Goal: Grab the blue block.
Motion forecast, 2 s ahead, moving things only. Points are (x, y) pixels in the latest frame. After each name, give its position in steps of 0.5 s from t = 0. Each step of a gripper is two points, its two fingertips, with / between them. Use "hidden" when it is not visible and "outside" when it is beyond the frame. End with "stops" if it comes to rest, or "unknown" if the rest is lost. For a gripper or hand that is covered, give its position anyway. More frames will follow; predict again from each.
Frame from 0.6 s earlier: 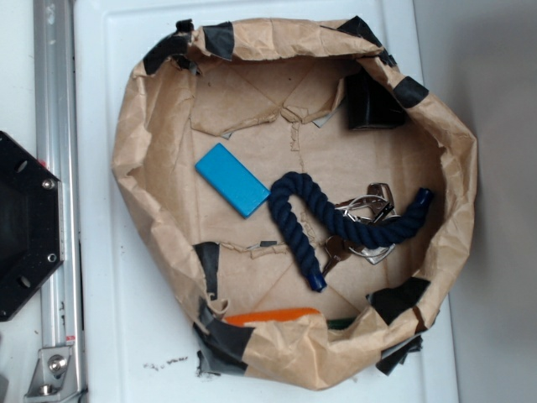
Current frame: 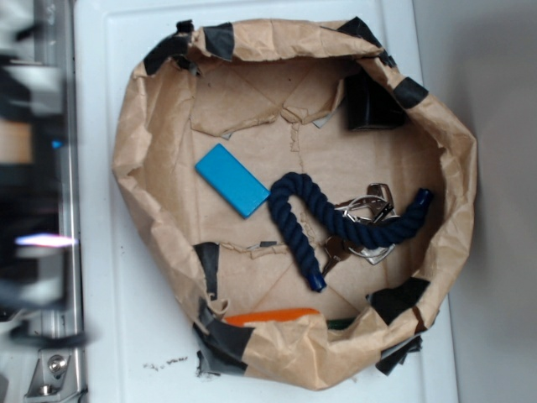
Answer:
blue rectangular block: (232, 181) (232, 181) (231, 179) (226, 177) (221, 176)
black robot gripper: outside (260, 159)/(210, 215) (252, 164)/(217, 199) (240, 164)/(214, 190) (232, 162)/(209, 191)

